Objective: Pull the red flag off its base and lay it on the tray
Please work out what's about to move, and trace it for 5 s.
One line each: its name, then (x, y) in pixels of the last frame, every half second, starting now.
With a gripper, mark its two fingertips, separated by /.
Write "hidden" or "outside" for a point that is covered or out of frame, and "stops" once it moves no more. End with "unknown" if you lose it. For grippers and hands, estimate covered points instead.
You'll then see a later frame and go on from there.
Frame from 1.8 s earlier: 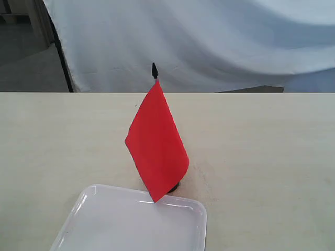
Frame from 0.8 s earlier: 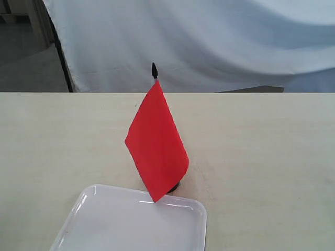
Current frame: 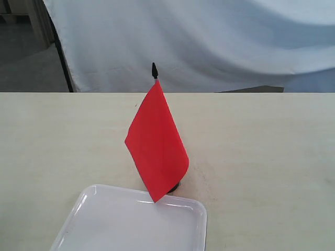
red flag on a pole: (157, 139) (157, 139) (157, 139) (157, 139) (157, 139) (154, 138) (155, 138) (155, 139) (159, 127) (146, 139) (120, 173)
robot's right gripper: outside (298, 92)/(298, 92) (188, 159)/(188, 159) (174, 163)/(176, 157) (162, 166)/(174, 146) (146, 167)/(157, 146) (146, 166)/(156, 147) (152, 151)/(153, 149) (152, 145)/(153, 144) (145, 128)/(146, 127) (135, 179)/(136, 177)

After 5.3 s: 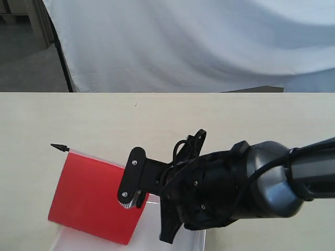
red flag on a pole: (104, 193) (111, 207) (118, 220) (119, 225) (121, 228) stops
robot's right gripper: (163, 182)/(163, 180) (170, 216)/(170, 213) (168, 227)/(173, 190) (152, 213)/(162, 177) (148, 158)/(148, 158) (225, 129)/(225, 129) outside outside outside outside outside

